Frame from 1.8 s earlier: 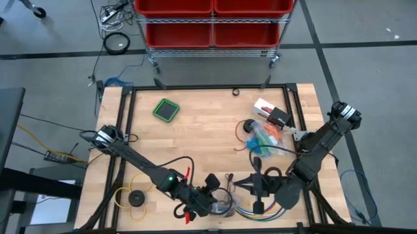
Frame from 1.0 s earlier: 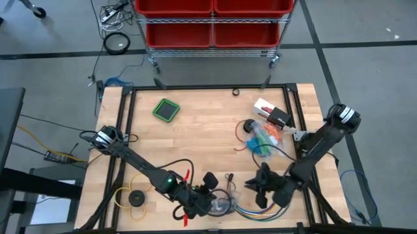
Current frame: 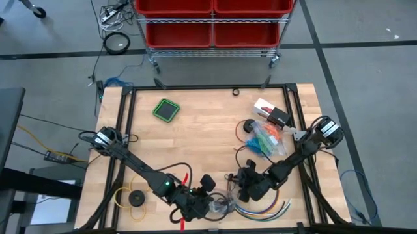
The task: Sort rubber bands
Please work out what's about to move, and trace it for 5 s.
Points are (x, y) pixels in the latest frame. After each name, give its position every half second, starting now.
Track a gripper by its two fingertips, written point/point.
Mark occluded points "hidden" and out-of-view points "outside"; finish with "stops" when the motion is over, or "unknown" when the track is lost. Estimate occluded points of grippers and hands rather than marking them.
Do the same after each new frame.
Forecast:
thin dark rubber band: (228, 177) (231, 177) (235, 176) (233, 181) (229, 187) (226, 193) (224, 197) (225, 197) (226, 197) (228, 198) hidden
robot's right gripper: (233, 180)/(234, 177) (235, 182)/(235, 182) (237, 180)/(237, 180) (233, 191)/(233, 191) (232, 195)/(232, 195) (229, 204)/(229, 204) (229, 202)/(229, 202) (229, 200)/(229, 200) (231, 201)/(231, 201) (233, 202)/(232, 201) (236, 207)/(236, 205)

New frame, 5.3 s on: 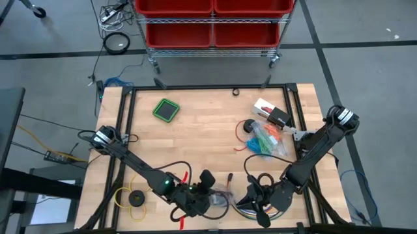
robot's right gripper: (238, 209)/(238, 207) (240, 202)/(240, 200) (238, 193)/(238, 190) (241, 184)/(241, 180) (237, 188)/(237, 183) (235, 188)/(235, 183) (234, 195)/(233, 190) (234, 194)/(234, 189) (227, 199)/(226, 194) (229, 197)/(229, 192) (229, 193)/(229, 189)

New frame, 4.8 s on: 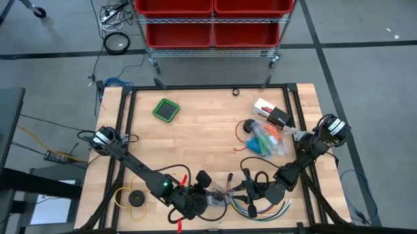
robot's left gripper: (210, 193)/(210, 193) (210, 193)/(210, 193) (210, 193)/(210, 193) (210, 193)/(210, 193) (210, 193)/(210, 194) (210, 193)/(210, 194) (209, 189)/(209, 190) (206, 181)/(203, 186) (203, 173)/(201, 179) (204, 169)/(204, 176) (202, 174)/(201, 180)

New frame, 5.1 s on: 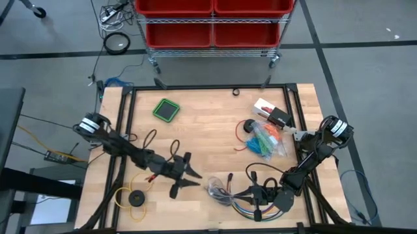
clear plastic bag of dark rubber bands: (220, 192) (221, 192) (221, 192) (221, 193) (221, 195) (222, 201) (223, 202) stops
robot's left gripper: (202, 177)/(200, 184) (212, 180)/(211, 187) (213, 179)/(211, 185) (212, 183)/(210, 188) (210, 186)/(210, 186) (209, 183)/(209, 183) (209, 183)/(208, 183) (209, 183)/(208, 185) (206, 175)/(205, 181) (204, 180)/(203, 186) (204, 183)/(202, 188)
robot's right gripper: (234, 197)/(234, 197) (234, 198)/(234, 198) (234, 198)/(234, 198) (234, 198)/(234, 198) (234, 198)/(234, 198) (235, 204)/(235, 204) (235, 211)/(235, 211) (233, 201)/(233, 201) (238, 192)/(238, 192) (235, 194)/(235, 191) (229, 187)/(229, 183)

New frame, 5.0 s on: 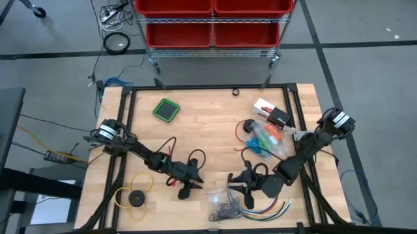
clear plastic bag of dark rubber bands: (224, 205) (224, 204) (224, 204) (224, 203) (224, 202) (223, 201) (223, 201) (224, 201) (225, 202) (221, 202) (220, 196)
robot's left gripper: (204, 183)/(202, 188) (207, 189)/(206, 194) (213, 195)/(211, 200) (212, 192)/(210, 196) (207, 180)/(206, 184) (204, 183)/(202, 187) (203, 182)/(203, 189) (211, 184)/(212, 191) (215, 186)/(215, 188) (213, 192)/(212, 192) (213, 182)/(213, 182)
robot's right gripper: (229, 187)/(229, 183) (222, 202)/(221, 198) (213, 200)/(212, 197) (221, 190)/(221, 190) (224, 188)/(224, 188) (224, 189)/(224, 189) (224, 190)/(224, 189) (223, 190)/(223, 190) (224, 191)/(224, 191) (224, 192)/(224, 192) (220, 186)/(220, 182)

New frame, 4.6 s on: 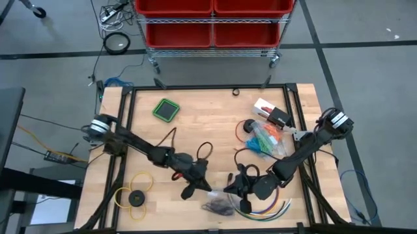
clear plastic bag of dark rubber bands: (220, 202) (220, 194) (220, 187) (216, 184) (211, 185) (207, 188) (209, 191) (211, 191) (211, 184) (214, 187) (215, 188)
robot's left gripper: (212, 191)/(212, 191) (213, 183)/(213, 183) (215, 180)/(215, 180) (213, 181)/(213, 181) (213, 186)/(213, 187) (211, 186)/(211, 186) (214, 186)/(214, 186) (209, 184)/(209, 184) stops
robot's right gripper: (224, 191)/(224, 191) (219, 185)/(219, 180) (216, 185)/(215, 179) (216, 182)/(216, 177) (217, 184)/(217, 179) (217, 183)/(217, 179) (217, 188)/(217, 184) (216, 191)/(215, 187) (213, 189)/(212, 185) (214, 186)/(214, 186) (221, 187)/(221, 187)

